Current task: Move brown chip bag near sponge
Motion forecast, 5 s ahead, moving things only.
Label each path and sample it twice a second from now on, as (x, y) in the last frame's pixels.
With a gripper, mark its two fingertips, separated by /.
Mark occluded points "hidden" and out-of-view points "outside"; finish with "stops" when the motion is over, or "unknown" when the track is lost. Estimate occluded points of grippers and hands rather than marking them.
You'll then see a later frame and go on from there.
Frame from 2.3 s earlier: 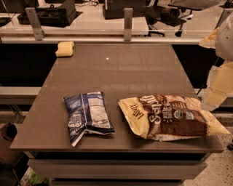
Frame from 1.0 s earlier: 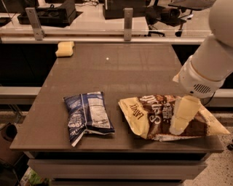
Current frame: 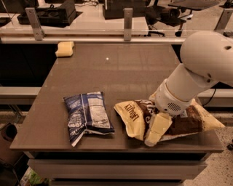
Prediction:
brown chip bag: (168, 118) (167, 117) (166, 116) (166, 114) (167, 113) (167, 113) (167, 105) (166, 93) (167, 91) (171, 74) (164, 59)
robot gripper: (149, 143)/(150, 101) (148, 137)/(149, 105) (149, 132)/(150, 106) (150, 129)/(151, 106) (151, 128)/(152, 105) (151, 128)/(152, 105) (151, 118)/(152, 96) (151, 103)/(152, 83) (151, 100)/(153, 80) (153, 83)/(154, 62) (147, 68)/(149, 48)

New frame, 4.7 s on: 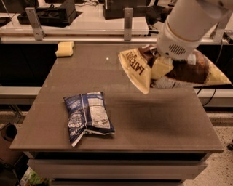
brown chip bag: (173, 68) (159, 55) (145, 41) (134, 31) (128, 29) (120, 31) (112, 33) (106, 35) (102, 36) (99, 37) (98, 40)
robot gripper: (153, 77)/(155, 57) (144, 63)/(146, 43) (135, 49)/(136, 30) (127, 39)/(129, 21) (121, 37)/(123, 19) (113, 38)/(115, 22) (105, 39)/(106, 25) (99, 41)/(101, 27) (95, 41)/(96, 29) (92, 43)/(93, 31) (90, 45)/(92, 33)

